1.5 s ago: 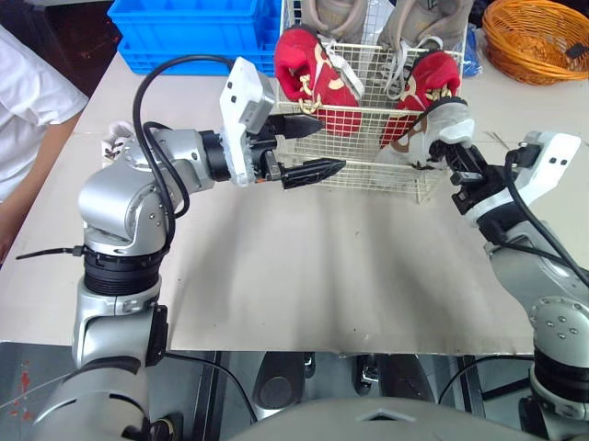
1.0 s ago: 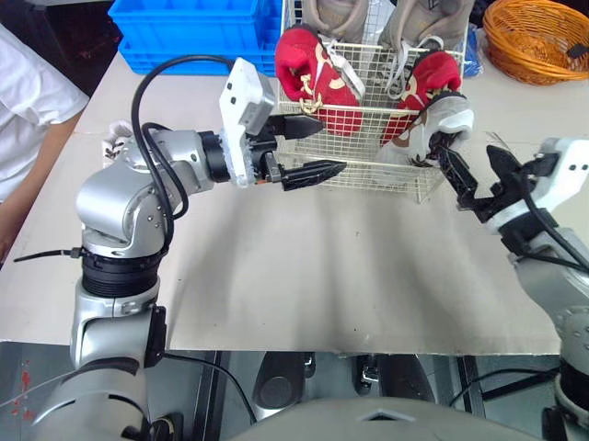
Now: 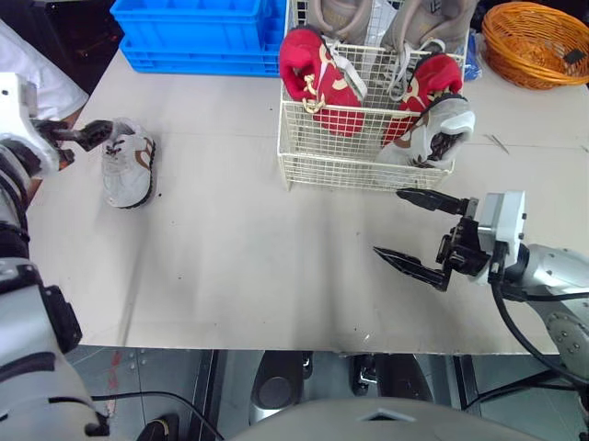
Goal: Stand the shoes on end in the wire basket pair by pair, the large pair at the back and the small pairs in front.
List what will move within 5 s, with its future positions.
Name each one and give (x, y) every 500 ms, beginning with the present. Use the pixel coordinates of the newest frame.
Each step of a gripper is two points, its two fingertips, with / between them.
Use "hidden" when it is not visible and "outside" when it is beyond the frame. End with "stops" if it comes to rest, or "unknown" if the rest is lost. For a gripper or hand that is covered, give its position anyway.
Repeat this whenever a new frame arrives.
small white sneaker with brown trim: (128, 164) (123, 107) (118, 51) (279, 46) (325, 75) (352, 96) (351, 119) (344, 139) (317, 98) (293, 91) (294, 105)
left gripper: (103, 131)/(116, 126) (107, 93)/(118, 88) (110, 55)/(121, 51) (261, 28)/(275, 23) (301, 66)/(321, 72) (311, 74)/(336, 96) (316, 86)/(336, 112) (319, 108)/(326, 120) (284, 78)/(290, 84) (255, 77)/(264, 83) (255, 103)/(273, 105)
right gripper: (373, 247)/(396, 192) (369, 235)/(394, 180) (364, 222)/(392, 168) (345, 140)/(379, 105) (342, 129)/(363, 118) (354, 133)/(369, 128) (358, 154)/(373, 145) (355, 173)/(369, 161) (379, 168)/(405, 144) (391, 170)/(421, 142) (390, 182)/(424, 148)

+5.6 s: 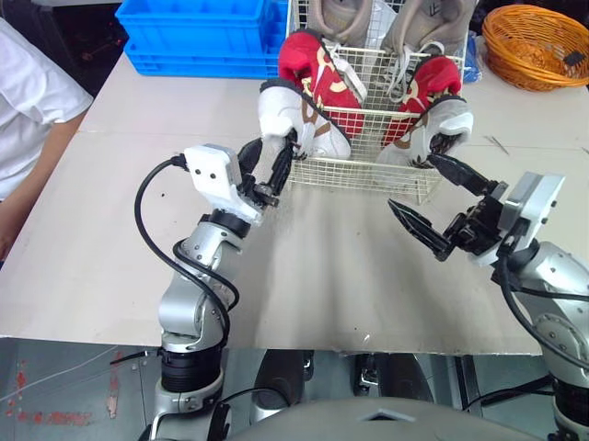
small white sneaker with brown trim: (303, 124) (303, 124) (306, 125) (315, 130) (319, 131) (319, 131) (319, 131) (315, 130) (315, 125) (315, 121) (317, 119)
left gripper: (261, 138)/(294, 136) (257, 136)/(303, 153) (225, 78)/(283, 101) (264, 83)/(312, 107) (282, 74)/(329, 106) (263, 51)/(318, 81) (266, 114)/(306, 111) (277, 117)/(293, 117) (279, 109)/(293, 111) (280, 102)/(293, 105) (285, 98)/(296, 103)

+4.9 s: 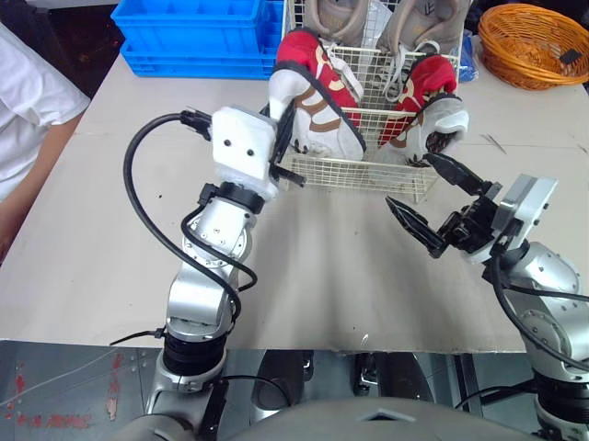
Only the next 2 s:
small white sneaker with brown trim: (316, 118) (325, 125) (334, 133) (339, 137) (339, 136)
left gripper: (282, 96)/(294, 100) (298, 106)/(308, 112) (313, 117)/(322, 124) (318, 129)/(332, 142) (304, 143)/(335, 168)

